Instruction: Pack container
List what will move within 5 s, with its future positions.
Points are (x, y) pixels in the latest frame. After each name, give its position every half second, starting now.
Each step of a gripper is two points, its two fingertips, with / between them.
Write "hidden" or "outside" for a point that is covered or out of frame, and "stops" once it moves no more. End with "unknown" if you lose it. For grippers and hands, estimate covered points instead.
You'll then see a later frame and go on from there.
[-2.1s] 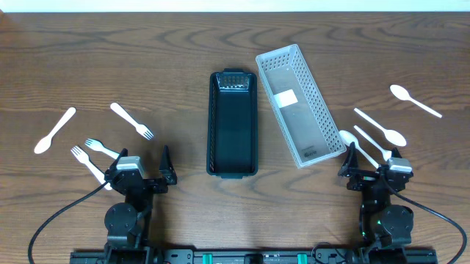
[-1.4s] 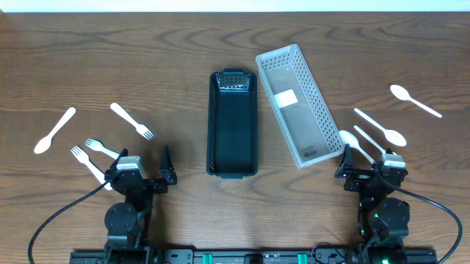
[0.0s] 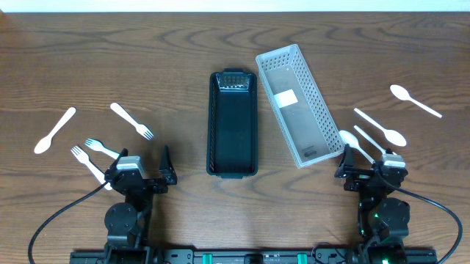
white perforated basket: (300, 106) (300, 106) (300, 106) (300, 106) (300, 106) (300, 106) (300, 106) (296, 107) (287, 110) (281, 112) (281, 112)
robot's left gripper: (126, 152)/(164, 150) (126, 152)/(164, 150) (126, 152)/(164, 150) (125, 151)/(164, 149) (119, 147)/(161, 145) (130, 127)/(171, 123) (135, 130)/(174, 126) (135, 131)/(174, 127) (135, 131)/(174, 127) (135, 131)/(174, 128) (132, 129)/(172, 126)
robot's right gripper: (348, 146)/(386, 150) (348, 146)/(386, 150) (344, 146)/(382, 149) (338, 148)/(375, 148) (350, 109)/(396, 108) (357, 78)/(386, 77) (348, 90)/(361, 89) (332, 114)/(345, 112) (319, 129)/(330, 126) (307, 133)/(317, 128) (320, 115)/(349, 108)

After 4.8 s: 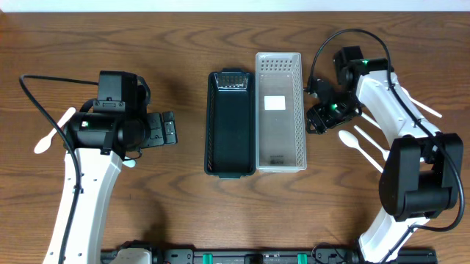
white plastic spoon: (413, 100) (413, 100) (413, 100) (413, 100) (413, 100) (413, 100) (408, 103) (402, 100) (396, 75) (360, 43) (305, 58)
robot's left gripper: (134, 131)/(173, 127) (125, 130)/(167, 127) (123, 137)/(166, 135) stops
robot's right gripper: (309, 131)/(325, 125) (354, 70)/(395, 64) (415, 69)/(457, 55) (404, 100)/(431, 87) (396, 97)/(424, 84) (390, 105)/(412, 94) (400, 103)/(408, 100) (400, 101)/(402, 100) (394, 88)/(394, 88) (366, 18)/(366, 18) (287, 69)/(288, 69)

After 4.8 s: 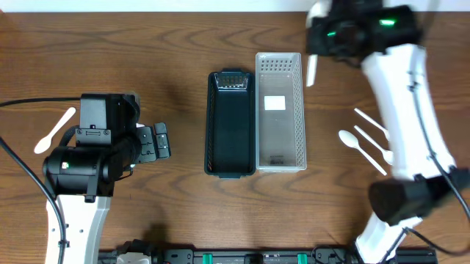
white plastic spoon: (314, 42) (291, 83) (273, 116) (271, 115) stops
white plastic spoon: (383, 128) (383, 128) (383, 128) (383, 128) (383, 128) (383, 128) (383, 128) (383, 128) (382, 129) (380, 131) (381, 114)
robot's right gripper: (309, 43)/(310, 43) (283, 93)/(283, 93) (272, 103)/(284, 103) (343, 38)/(363, 44) (427, 83)/(446, 98) (388, 120)/(414, 114) (376, 138)/(397, 127) (377, 131)/(397, 119) (371, 137)/(388, 126) (376, 133)/(381, 130) (379, 121)/(380, 121)

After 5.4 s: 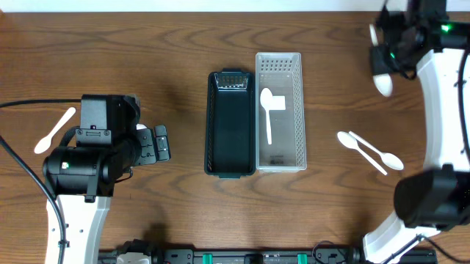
white plastic spoon: (380, 63) (306, 73) (279, 112) (279, 117) stops
robot's right gripper: (375, 60)/(375, 60) (299, 74)/(300, 74) (272, 106)/(280, 106) (280, 88)/(295, 87) (392, 80)/(419, 82) (374, 133)/(400, 133) (351, 155)/(387, 147) (344, 159)/(372, 148) (343, 161)/(366, 152) (350, 159)/(358, 155) (354, 156)/(355, 156)

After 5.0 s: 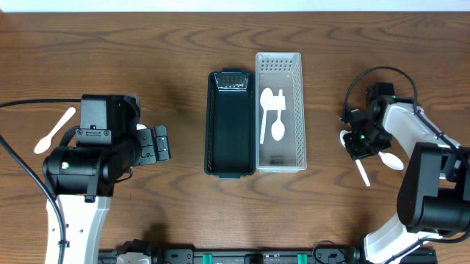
white plastic spoon: (354, 155) (322, 92) (293, 92) (275, 120) (271, 122) stops
white plastic spoon: (378, 152) (378, 152) (378, 152) (378, 152) hidden (378, 152) (378, 152) (378, 152) (379, 151) (379, 146) (374, 135)
robot's right gripper: (354, 155)/(355, 155) (337, 77)/(338, 77) (287, 92)/(288, 92) (272, 113)/(281, 114) (310, 61)/(321, 63) (408, 70)/(428, 89) (411, 99)/(422, 128) (389, 116)/(392, 141) (375, 130)/(377, 154) (372, 131)/(374, 149) (372, 139)/(373, 142)

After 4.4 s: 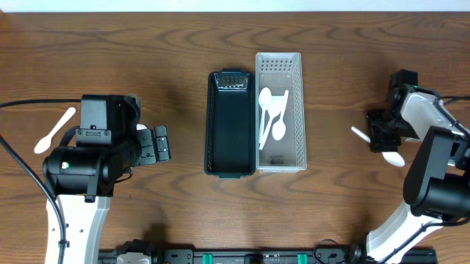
white plastic spoon: (380, 148) (375, 137) (370, 126) (365, 115) (307, 84) (281, 107) (279, 117) stops
robot's left gripper: (123, 141)/(166, 137) (123, 141)/(166, 137) (123, 141)/(166, 137) (123, 141)/(166, 137) (123, 141)/(166, 137) (123, 141)/(166, 137) (123, 143)/(166, 139) (116, 123)/(155, 105) (120, 126)/(149, 104) (134, 131)/(160, 112) (138, 135)/(163, 116)
robot's right gripper: (372, 129)/(374, 151) (372, 138)/(373, 143) (372, 139)/(373, 141) (359, 119)/(360, 120) (293, 90)/(294, 90) (273, 118)/(285, 118) (273, 108)/(286, 108) (333, 18)/(377, 21) (390, 30)/(434, 40) (394, 30)/(438, 40) (394, 30)/(438, 40)

